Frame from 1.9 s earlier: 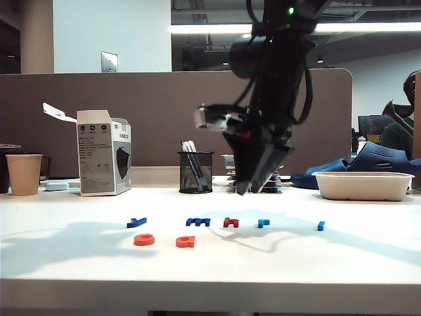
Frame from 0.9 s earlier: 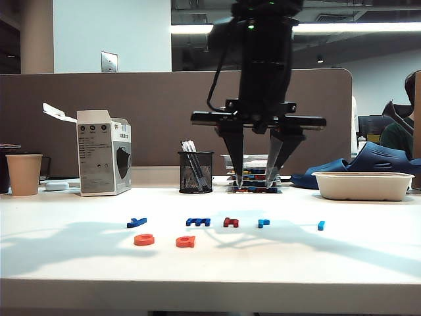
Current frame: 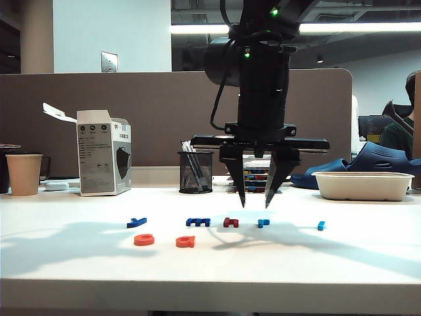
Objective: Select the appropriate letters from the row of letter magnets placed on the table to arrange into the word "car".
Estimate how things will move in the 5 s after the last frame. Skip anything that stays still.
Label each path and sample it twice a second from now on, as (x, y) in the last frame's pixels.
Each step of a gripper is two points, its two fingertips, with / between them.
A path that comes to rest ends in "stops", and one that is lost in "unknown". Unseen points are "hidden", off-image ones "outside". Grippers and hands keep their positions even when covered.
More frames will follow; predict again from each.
light blue letter r magnet: (264, 223) (264, 223) (264, 223) (264, 223) (265, 223) (261, 222) (240, 218) (226, 226) (224, 235) (223, 242) (222, 243)
robot's right gripper: (244, 206)/(265, 207) (250, 218)/(272, 219) (249, 217)/(270, 218) (252, 226)/(269, 226) (260, 226)/(262, 226) (260, 225)/(263, 225) (229, 220)/(232, 220) (220, 230)/(223, 230) (215, 246)/(219, 246) (210, 247)/(221, 247) (206, 249)/(226, 249)

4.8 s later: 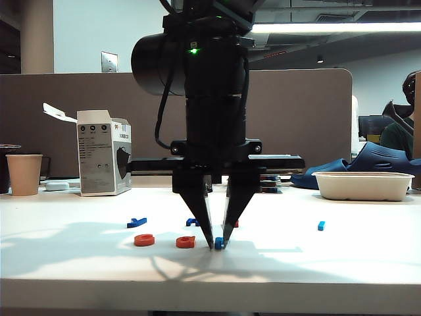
robot's left gripper: outside outside outside outside outside outside outside outside (133, 1)/(134, 0) stops
robot's right gripper: (210, 247)/(222, 247) (207, 233)/(227, 233) (221, 171)/(239, 172) (263, 118)/(275, 117) (328, 53)/(329, 53) outside outside outside outside outside outside

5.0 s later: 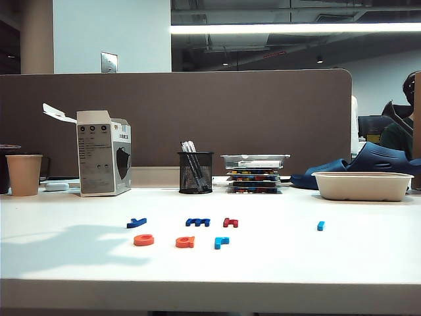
robot's left gripper: (135, 0)/outside (135, 0)/outside outside outside (101, 15)/(101, 15) outside outside outside outside outside outside

